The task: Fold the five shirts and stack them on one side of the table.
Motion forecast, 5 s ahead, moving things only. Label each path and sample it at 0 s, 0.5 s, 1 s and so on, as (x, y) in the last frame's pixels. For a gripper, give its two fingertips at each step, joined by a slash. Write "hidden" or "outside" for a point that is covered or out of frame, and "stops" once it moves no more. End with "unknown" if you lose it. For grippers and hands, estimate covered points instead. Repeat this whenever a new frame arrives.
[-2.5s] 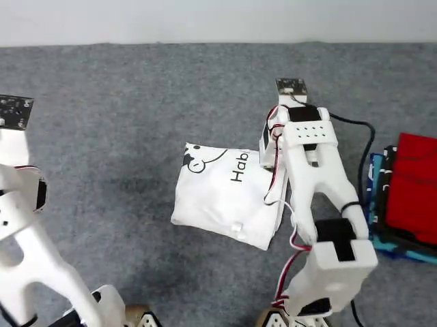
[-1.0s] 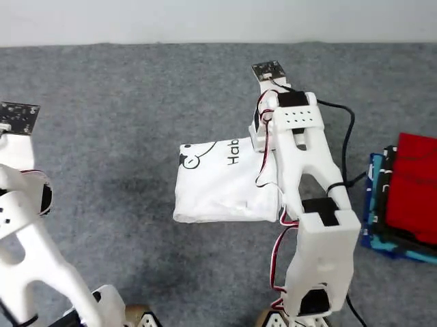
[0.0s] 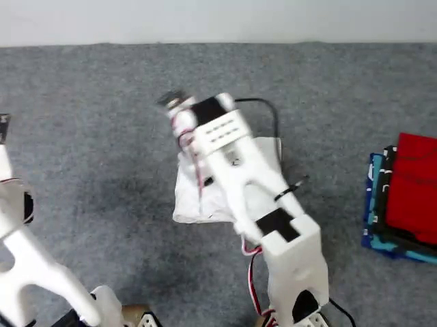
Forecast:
left gripper: (4, 198)/(12, 198) (0, 202)/(7, 202) (0, 202)/(7, 202) (0, 203)/(7, 203) (0, 205)/(7, 205) (3, 210)/(11, 210) (5, 211)/(14, 211) (6, 212)/(14, 212) stops
right gripper: (197, 157)/(204, 153) (190, 205)/(197, 201) (191, 187)/(198, 183) (190, 156)/(196, 151) (193, 151)/(200, 146) (230, 145)/(237, 143) (264, 152)/(272, 150) (271, 157)/(278, 156) (269, 155)/(277, 153) (272, 149)/(279, 147) (274, 144)/(281, 143)

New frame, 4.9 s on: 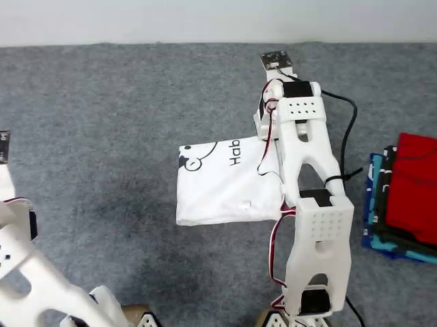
white folded shirt with cartoon print: (230, 181) (231, 184) (231, 184) (230, 184) (230, 185) (231, 187) (231, 187) (279, 174) (285, 162) stops
right gripper: (275, 142)/(283, 141) (262, 148)/(270, 146) (256, 135)/(268, 133) (257, 130)/(278, 126) (252, 156)/(281, 150) (253, 181)/(287, 172) (255, 183)/(281, 176) (301, 172)/(308, 163) (302, 150)/(306, 142) (302, 130)/(308, 125) (290, 123)/(307, 121)

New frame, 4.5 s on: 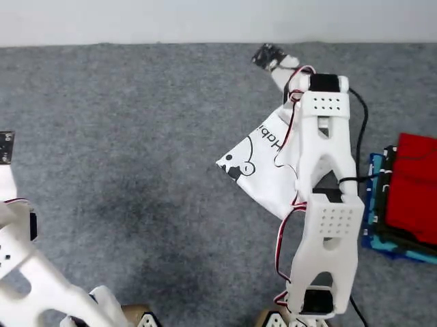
white folded shirt with cartoon print: (285, 160) (285, 160) (285, 160) (285, 161) (286, 159) (293, 152) (324, 141) (371, 135) (407, 149) (414, 164) (421, 179)
right gripper: (302, 130)/(308, 125) (290, 123)/(307, 121) (280, 135)/(311, 145) (275, 163)/(315, 178) (278, 167)/(314, 183) (291, 162)/(305, 166) (328, 142)/(336, 144) (379, 133)/(386, 136) (415, 148)/(422, 152) (423, 166)/(428, 171) (431, 184)/(433, 189)

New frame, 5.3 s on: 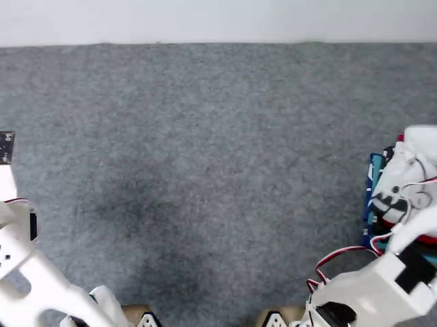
white folded shirt with cartoon print: (425, 188) (421, 196) (420, 196) (419, 196) (418, 196) (422, 196) (420, 197) (419, 198) stops
right gripper: (436, 194)/(436, 200) (432, 191)/(436, 198) (405, 160)/(416, 167) (406, 150)/(419, 158) (417, 151)/(429, 159) outside outside outside outside outside outside

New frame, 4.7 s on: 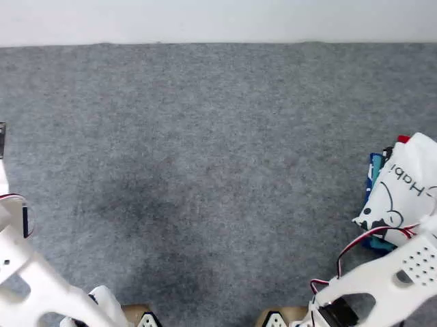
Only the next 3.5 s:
left gripper: (3, 210)/(11, 210) (3, 211)/(12, 211) (50, 213)/(58, 213) (79, 212)/(87, 212) (104, 210)/(112, 210) (125, 210)/(132, 210) (126, 217)/(133, 217) (126, 221)/(134, 221)
right gripper: outside outside (376, 129)/(386, 134) (349, 158)/(359, 161) (316, 194)/(325, 195) (291, 224)/(300, 225) (304, 235)/(312, 237) (312, 242)/(320, 244)

